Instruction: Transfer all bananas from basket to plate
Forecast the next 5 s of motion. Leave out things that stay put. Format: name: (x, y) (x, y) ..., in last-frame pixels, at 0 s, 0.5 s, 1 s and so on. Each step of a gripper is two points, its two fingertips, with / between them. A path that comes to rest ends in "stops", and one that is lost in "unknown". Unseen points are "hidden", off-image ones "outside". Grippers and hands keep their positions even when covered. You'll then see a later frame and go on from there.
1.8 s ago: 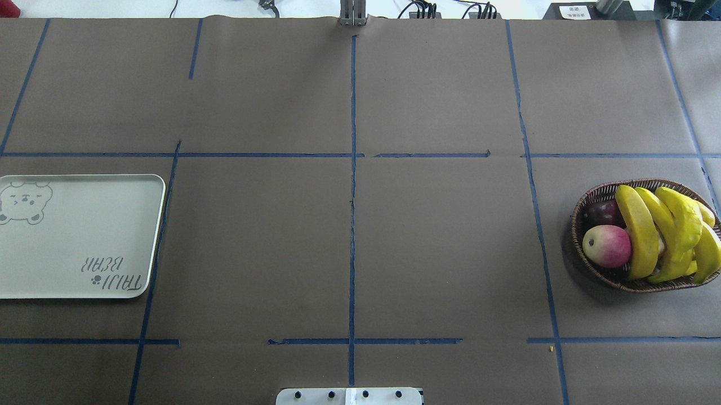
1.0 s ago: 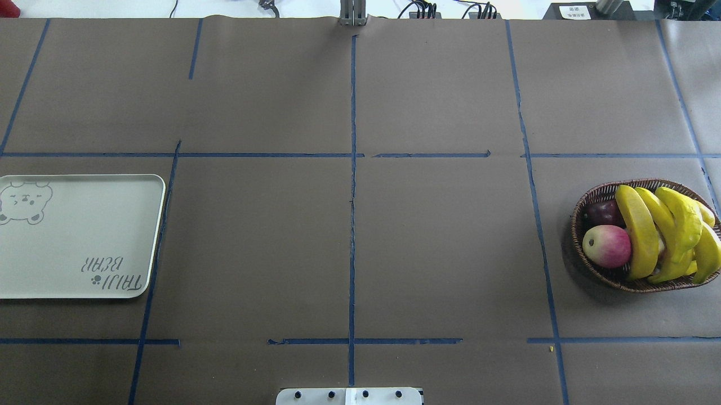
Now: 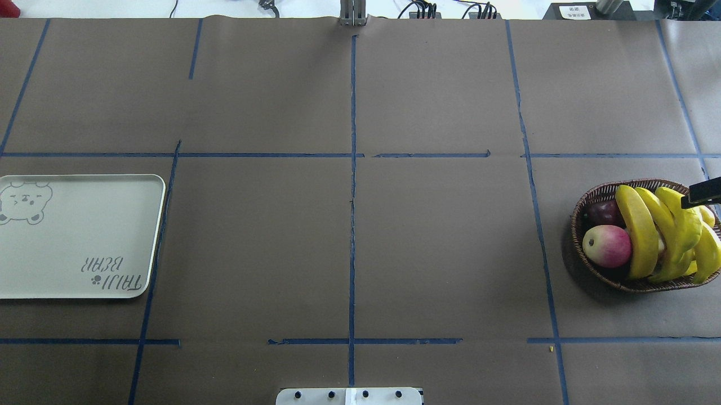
bright yellow banana: (684, 219) (684, 219) (684, 219) (685, 219) (688, 211) (692, 196) (690, 166) (624, 156) (544, 153) (464, 158) (412, 170)
robot's left gripper: outside outside outside outside outside outside outside outside outside (5, 133)/(46, 127) (108, 153)/(146, 144)
robot's right gripper: (687, 204)/outside (677, 222)/(720, 228) (673, 228)/(712, 232) (672, 227)/(705, 231) (675, 228)/(697, 230) (678, 218)/(696, 219) (687, 182)/(703, 180) (626, 169)/(639, 166) (536, 167)/(549, 164) (454, 169)/(469, 169) (401, 181)/(418, 183)

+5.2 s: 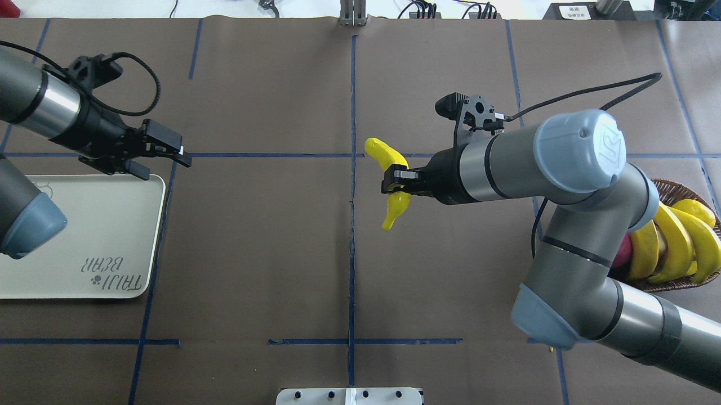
bright yellow banana: (394, 175) (362, 187) (333, 199) (319, 209) (316, 214) (313, 218) (306, 220) (288, 219) (271, 217) (188, 218) (94, 225)
robot's left gripper: (150, 175)/(189, 163) (236, 191)/(274, 161) (271, 192)/(307, 157) (289, 206)/(323, 171) (296, 210)/(324, 182) (300, 209)/(324, 185) (308, 204)/(321, 191) (307, 204)/(319, 192) (277, 204)/(288, 192) (187, 200)/(199, 190) (94, 207)/(108, 199)
robot's right gripper: (383, 187)/(400, 190) (351, 199)/(367, 202) (321, 213)/(336, 216) (305, 219)/(320, 223) (302, 223)/(317, 227) (300, 227)/(316, 230) (298, 231)/(314, 235) (285, 233)/(322, 242) (322, 239)/(360, 248) (408, 215)/(444, 227) (504, 203)/(540, 209)

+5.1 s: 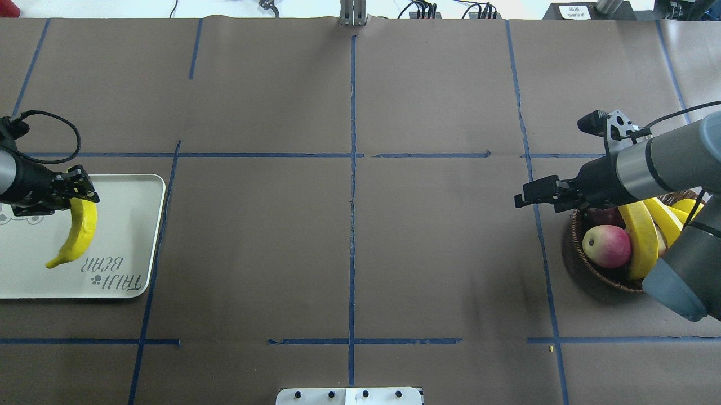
bright yellow banana: (80, 226) (29, 218) (3, 218) stops
golden yellow banana: (640, 230) (640, 230) (640, 230) (640, 230) (640, 230) (640, 230) (640, 230) (640, 230) (642, 230) (641, 227) (624, 211)
robot's left gripper: (83, 207)/(98, 199) (23, 196)/(38, 190) outside/(13, 200) outside/(17, 198) outside stops
robot's right gripper: (516, 203)/(552, 207) (590, 207)/(626, 203) (603, 209)/(639, 204) (603, 208)/(639, 203) (620, 211)/(658, 207) (629, 224)/(668, 218) (629, 235)/(664, 229) (628, 245)/(658, 238) (632, 250)/(658, 244) (636, 249)/(655, 244) (642, 237)/(660, 233)

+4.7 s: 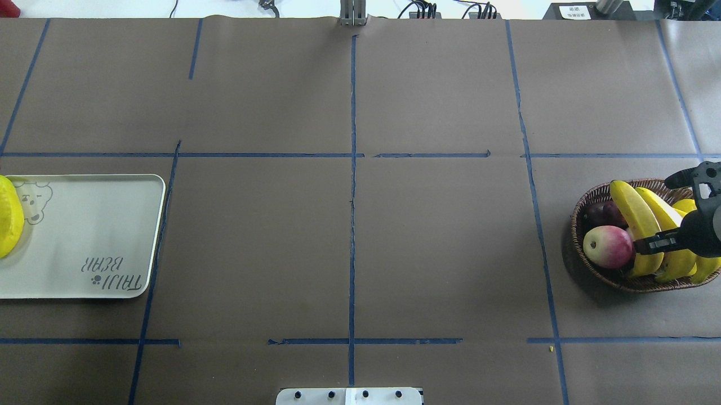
golden yellow banana: (641, 226) (616, 204) (589, 184) (473, 190) (375, 194) (325, 194) (298, 201) (288, 210) (286, 213) (230, 212) (162, 209)
robot's left gripper: outside outside/(7, 168) (24, 182)/(57, 167) (107, 168)/(138, 149) (185, 158)/(215, 133) (229, 152)/(259, 125) (279, 184)/(312, 159) (292, 197)/(322, 174) (301, 191)/(312, 183) (271, 189)/(282, 180) (174, 191)/(184, 181)
robot's right gripper: (637, 247)/(655, 242) (640, 229)/(658, 226) (580, 200)/(595, 199) (467, 199)/(481, 202) (361, 210)/(377, 212) (311, 206)/(328, 210) (280, 215)/(299, 219) (274, 219)/(293, 223) (270, 217)/(298, 224) (286, 208)/(330, 220) (357, 187)/(400, 201)

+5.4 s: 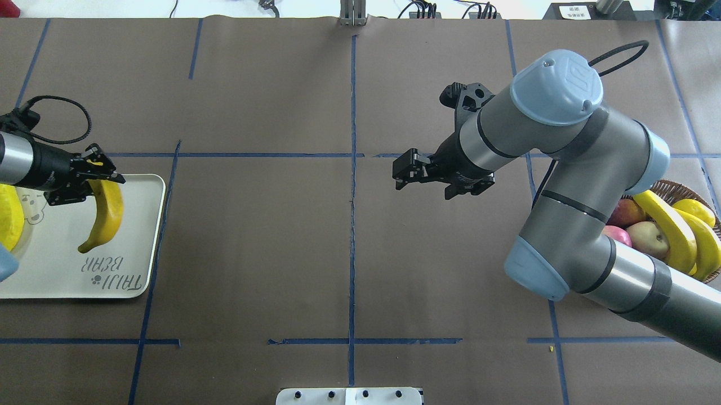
golden yellow banana: (106, 208) (50, 214) (29, 218) stops
robot's left gripper: (113, 192)/(123, 182) (48, 196)/(60, 187) (24, 197)/(37, 189) outside/(30, 167) (15, 184)/(54, 159) (46, 193)/(85, 170) stops
robot's right gripper: (400, 186)/(444, 195) (447, 197)/(494, 198) (451, 200)/(498, 200) (453, 199)/(500, 200) (514, 214)/(559, 207) (607, 239)/(648, 222) (644, 250)/(682, 232) (652, 245)/(689, 229) (658, 243)/(695, 229) (659, 243)/(692, 231) (658, 243)/(689, 233)

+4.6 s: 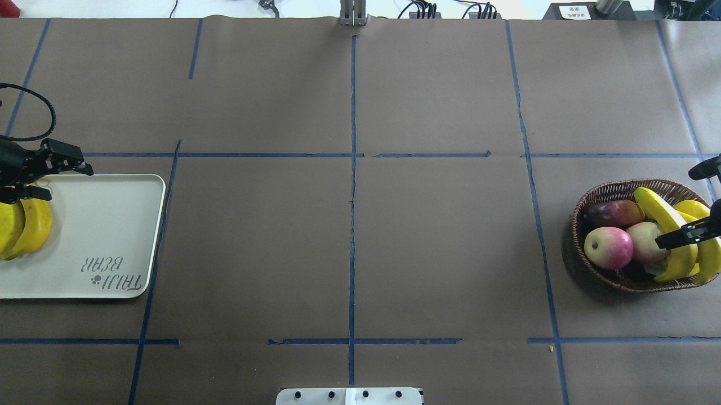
long yellow banana: (675, 233) (670, 233) (668, 233) (666, 229) (659, 220) (587, 199) (471, 202) (369, 218) (323, 229) (301, 238) (294, 242)
robot's left gripper: (50, 195)/(90, 172) (50, 195)/(90, 173) (50, 196)/(90, 173) (50, 196)/(90, 173) (57, 196)/(96, 174) (99, 186)/(135, 168) (173, 182)/(208, 159) (229, 193)/(264, 166) (262, 204)/(298, 173) (273, 217)/(308, 185) (279, 219)/(311, 190)
robot's right gripper: (659, 244)/(692, 232) (657, 243)/(684, 234) (657, 244)/(676, 237) (658, 243)/(673, 237) (649, 232)/(664, 226) (587, 205)/(600, 201) (448, 203)/(464, 204) (353, 229)/(371, 229) (306, 240)/(325, 240) (287, 248)/(307, 248) (282, 249)/(302, 249)

